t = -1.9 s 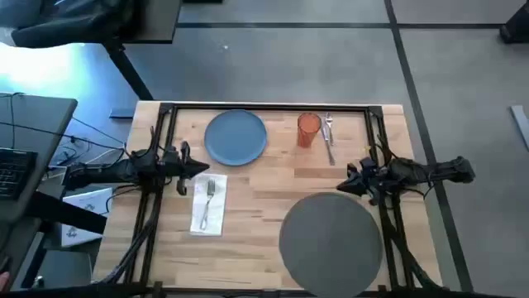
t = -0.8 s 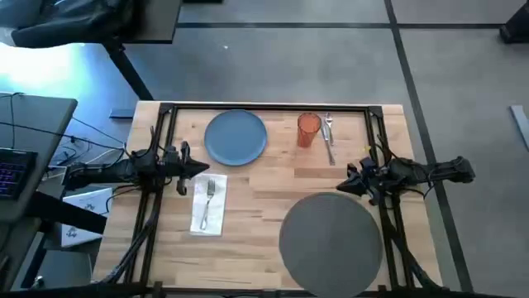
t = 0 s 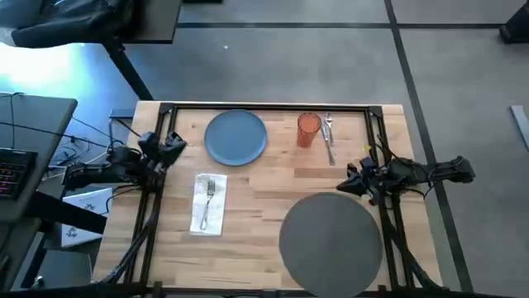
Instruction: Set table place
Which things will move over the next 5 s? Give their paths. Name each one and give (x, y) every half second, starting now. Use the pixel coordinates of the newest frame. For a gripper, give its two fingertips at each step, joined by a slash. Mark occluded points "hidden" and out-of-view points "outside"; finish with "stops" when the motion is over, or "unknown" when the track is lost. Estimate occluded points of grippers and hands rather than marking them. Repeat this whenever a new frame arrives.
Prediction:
left gripper: (187, 145)/(185, 142) (207, 159)/(207, 156) (203, 204)/(217, 204) (203, 204)/(215, 205) (203, 203)/(214, 205) (205, 200)/(213, 202) (206, 199)/(213, 200) stops

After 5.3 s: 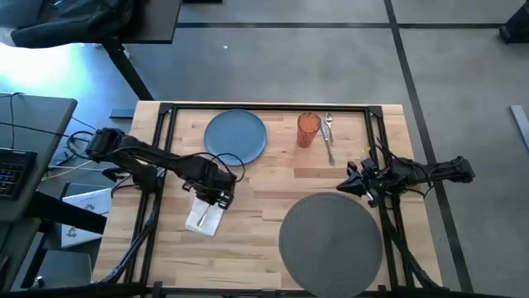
silver fork: (210, 200) (250, 193) (259, 184) (259, 181) (260, 181) (272, 181) (317, 172) (341, 153) (346, 143) stops
orange translucent cup: (308, 130) (308, 130) (308, 130) (308, 130) (308, 130) (308, 130) (308, 130) (308, 127) (313, 117) stops
left gripper: (210, 197)/(214, 199) (250, 193)/(251, 190) (259, 187)/(260, 184) (259, 184)/(260, 180) (261, 184)/(262, 181) (262, 186)/(262, 181) (262, 190)/(257, 182) (264, 194)/(259, 186) (266, 193)/(261, 187) stops
right gripper: (336, 189)/(336, 186) (341, 157)/(341, 155) (326, 171)/(326, 168) (278, 171)/(283, 161) (270, 176)/(273, 168) (273, 180)/(275, 175) (316, 170)/(318, 168) (336, 148)/(339, 147) (336, 136)/(339, 134) stops

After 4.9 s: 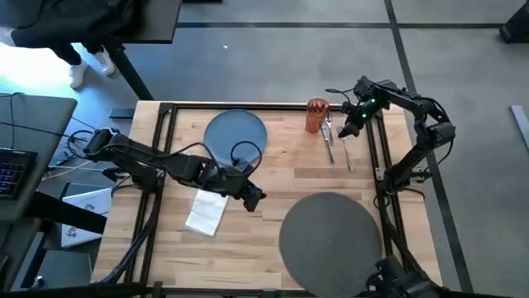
white cloth napkin: (210, 205) (210, 205) (210, 205) (210, 205) (210, 205) (210, 205) (210, 205) (210, 205) (210, 205) (242, 205) (263, 206)
left gripper: (266, 196)/(262, 190) (265, 197)/(261, 191) (257, 204)/(252, 194) (220, 199)/(228, 189) (213, 177)/(226, 175) (217, 176)/(229, 174) (222, 185)/(233, 177) (222, 186)/(231, 180) (231, 187)/(235, 184) (229, 187)/(232, 184) (228, 192)/(230, 189)
right gripper: (339, 137)/(338, 134) (343, 129)/(341, 123) (346, 120)/(341, 111) (347, 130)/(341, 123) (340, 144)/(336, 138) (325, 158)/(321, 154) (315, 171)/(312, 166) (314, 171)/(311, 166) (313, 171)/(310, 166) (307, 170)/(306, 164) (300, 170)/(301, 163)

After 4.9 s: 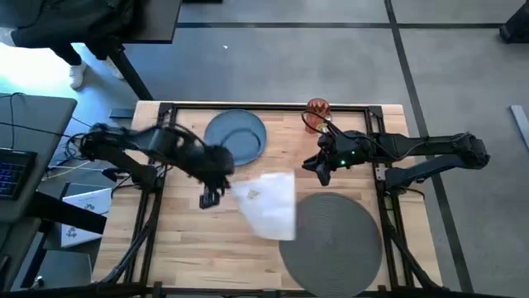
white cloth napkin: (268, 204) (245, 214) (250, 247) (248, 217) (250, 213) (243, 223) (242, 227) (246, 224) (247, 223) (258, 235) (259, 234)
left gripper: (227, 187)/(230, 185) (231, 210)/(233, 208) (228, 228)/(231, 225) (227, 184)/(229, 182) (213, 234)/(215, 231) (197, 258)/(201, 255) (195, 262)/(198, 259) (199, 258)/(202, 256) (198, 252)/(201, 249) (191, 238)/(193, 235) (191, 228)/(193, 225)
right gripper: (303, 168)/(303, 161) (289, 179)/(291, 171) (269, 196)/(269, 185) (281, 187)/(284, 178) (282, 183)/(284, 174) (258, 193)/(260, 181) (226, 199)/(232, 187) (233, 197)/(237, 191) (257, 195)/(260, 192) (284, 197)/(287, 195) (285, 201)/(288, 198)

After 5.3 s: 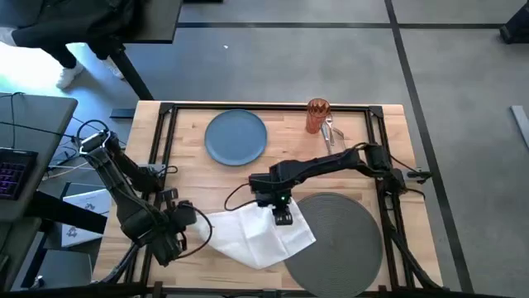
white cloth napkin: (260, 233) (260, 232) (260, 233) (259, 234) (259, 183) (260, 119) (261, 143) (262, 168) (260, 187) (250, 185) (249, 179)
left gripper: (191, 222)/(193, 219) (192, 223)/(194, 221) (193, 223)/(196, 221) (195, 223)/(197, 220) (199, 187)/(201, 184) (205, 142)/(206, 139) (206, 165)/(207, 162) (207, 187)/(208, 185) (207, 202)/(208, 199) (204, 187)/(204, 184) (202, 170)/(202, 167)
right gripper: (285, 203)/(289, 199) (274, 192)/(283, 185) (288, 209)/(297, 202) (292, 215)/(297, 212) (306, 180)/(309, 177) (322, 135)/(324, 132) (316, 162)/(318, 159) (309, 189)/(312, 186) (304, 209)/(307, 207) (301, 202)/(304, 199) (304, 183)/(306, 179)

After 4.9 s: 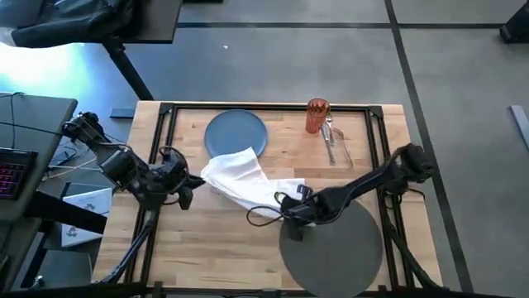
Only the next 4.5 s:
white cloth napkin: (250, 184) (234, 176) (218, 190) (225, 202) (229, 208) (231, 192) (239, 162) (243, 135) (238, 132) (234, 170)
left gripper: (205, 182)/(204, 180) (199, 150)/(199, 147) (206, 166)/(205, 163) (209, 185)/(209, 181) (208, 183)/(207, 180) (197, 166)/(196, 163) (181, 128)/(180, 125) (182, 102)/(181, 99) (200, 142)/(200, 138) (215, 216)/(215, 213)
right gripper: (299, 191)/(302, 188) (308, 169)/(311, 161) (282, 181)/(286, 166) (249, 194)/(249, 178) (241, 197)/(240, 185) (264, 194)/(264, 190) (291, 169)/(292, 166) (303, 124)/(304, 121) (299, 139)/(300, 136) (287, 185)/(288, 182)

